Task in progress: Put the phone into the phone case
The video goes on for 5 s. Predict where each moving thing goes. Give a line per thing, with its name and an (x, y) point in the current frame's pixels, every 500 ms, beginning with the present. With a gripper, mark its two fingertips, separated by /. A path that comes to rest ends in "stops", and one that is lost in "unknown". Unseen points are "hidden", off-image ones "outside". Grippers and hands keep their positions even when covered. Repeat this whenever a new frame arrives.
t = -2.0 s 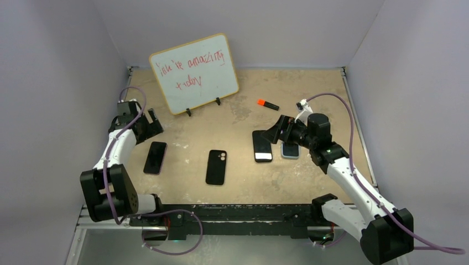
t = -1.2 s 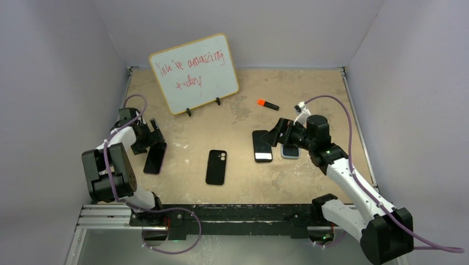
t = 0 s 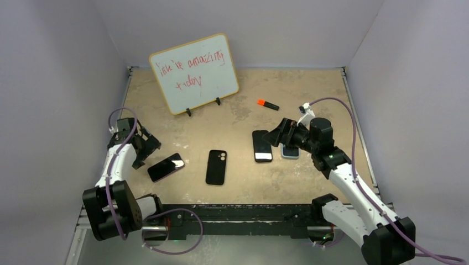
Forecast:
black phone with purple edge: (166, 168) (166, 168) (181, 163) (190, 162) (190, 162) (190, 162) (190, 162) (190, 162) (192, 158) (201, 150) (210, 149)
robot's left gripper: (144, 163)/(159, 148) (147, 173)/(161, 157) (165, 172)/(177, 156) (179, 171)/(194, 157) (183, 131)/(200, 132) (185, 146)/(199, 155) (185, 152)/(200, 162) (186, 152)/(200, 164) (189, 149)/(201, 159) (198, 140)/(211, 146) (205, 140)/(218, 144)
robot's right gripper: (263, 136)/(277, 138) (263, 136)/(277, 139) (264, 137)/(277, 139) (264, 138)/(277, 140) (265, 139)/(278, 142) (265, 139)/(280, 142) (265, 141)/(280, 143) (266, 141)/(280, 142) (265, 139)/(279, 142) (258, 141)/(269, 144) (230, 151)/(236, 151)

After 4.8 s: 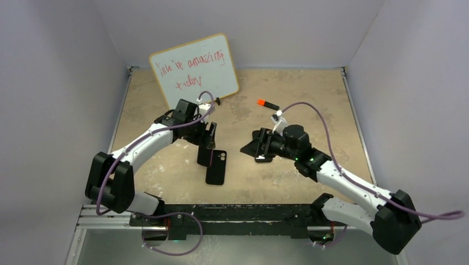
black phone with purple edge: (207, 149) (215, 149) (218, 151) (220, 155) (222, 160) (221, 165) (218, 166) stops
robot's left gripper: (201, 141)/(214, 146) (211, 141)/(223, 144) (214, 146)/(225, 147) (209, 146)/(224, 147) (198, 144)/(213, 143) (198, 159)/(209, 156) (201, 168)/(207, 166) (206, 169)/(207, 168) (206, 170)/(210, 168) (206, 169)/(213, 166) (205, 166)/(211, 164)
robot's right gripper: (241, 149)/(250, 150) (224, 153)/(232, 152) (220, 157)/(223, 157) (222, 159)/(222, 159) (225, 165)/(226, 165) (225, 169)/(225, 169) (221, 172)/(222, 172) (221, 169)/(221, 169) (220, 170)/(220, 170) (218, 169)/(218, 169) (218, 164)/(227, 165)

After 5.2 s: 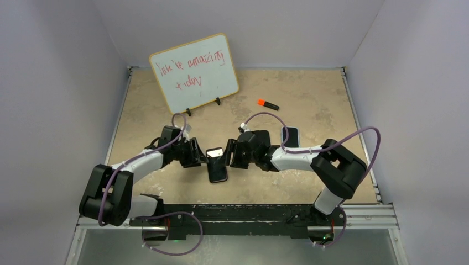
black phone with purple edge: (216, 165) (215, 165) (215, 165) (215, 163) (215, 162) (215, 162) (215, 163) (222, 147) stops
black phone case: (216, 165) (215, 165) (215, 165) (215, 163) (215, 162) (215, 162) (215, 163) (222, 147) stops
robot's left gripper: (201, 164)/(208, 161) (206, 162)/(211, 160) (206, 162)/(209, 160) (206, 162)/(209, 160) (206, 162)/(209, 160) (207, 162)/(209, 160) (207, 162)/(211, 159) (206, 157)/(215, 153) (215, 146)/(217, 144) (220, 144)/(220, 144) (220, 142)/(220, 142)
robot's right gripper: (219, 162)/(230, 164) (213, 161)/(225, 163) (213, 158)/(225, 162) (211, 155)/(223, 159) (212, 153)/(220, 158) (213, 157)/(218, 159) (218, 159)/(218, 160) (226, 145)/(226, 145) (225, 142)/(225, 142) (225, 142)/(227, 143) (226, 154)/(230, 154)

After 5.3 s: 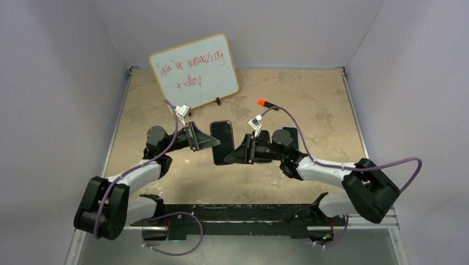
black phone with purple edge: (223, 143) (224, 142) (226, 150) (227, 157) (228, 161) (228, 157) (228, 149) (226, 148) (223, 150) (221, 153) (218, 154)
black phone case: (223, 143) (224, 142) (226, 150) (227, 157) (228, 161) (228, 157) (228, 149) (226, 148) (223, 150) (221, 153) (218, 154)
robot's left gripper: (220, 141)/(220, 141) (221, 140)/(221, 140) (221, 146)/(221, 146) (226, 156)/(226, 156) (226, 158)/(226, 159) (226, 157)/(226, 158) (226, 146)/(227, 147) (225, 146)/(226, 147) (218, 149)/(220, 149) (217, 152)/(219, 151) (204, 151)/(217, 148)
robot's right gripper: (224, 159)/(227, 159) (226, 159)/(226, 159) (228, 149)/(235, 148) (230, 146)/(239, 144) (232, 146)/(233, 146) (232, 146)/(237, 145) (232, 149)/(235, 148) (233, 150)/(235, 150) (238, 143)/(252, 142) (245, 141)/(261, 142) (251, 139)/(269, 142)

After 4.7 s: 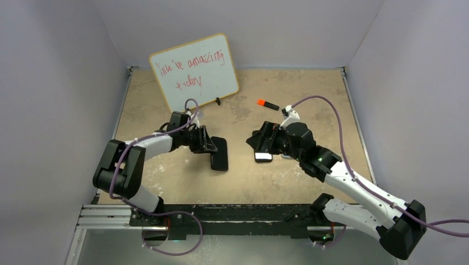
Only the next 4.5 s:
robot's left gripper: (213, 151)/(217, 149) (199, 140)/(214, 138) (192, 120)/(209, 121) (190, 124)/(206, 126) (189, 136)/(206, 140) (189, 136)/(206, 140) (188, 136)/(206, 140) (188, 136)/(206, 140) (188, 122)/(206, 126) (186, 118)/(204, 121)
robot's right gripper: (248, 140)/(265, 142) (253, 138)/(272, 143) (259, 126)/(279, 130) (274, 127)/(294, 135) (292, 143)/(292, 143) (301, 144)/(301, 144) (296, 150)/(296, 151) (292, 139)/(293, 140) (279, 115)/(297, 121) (278, 115)/(295, 118)

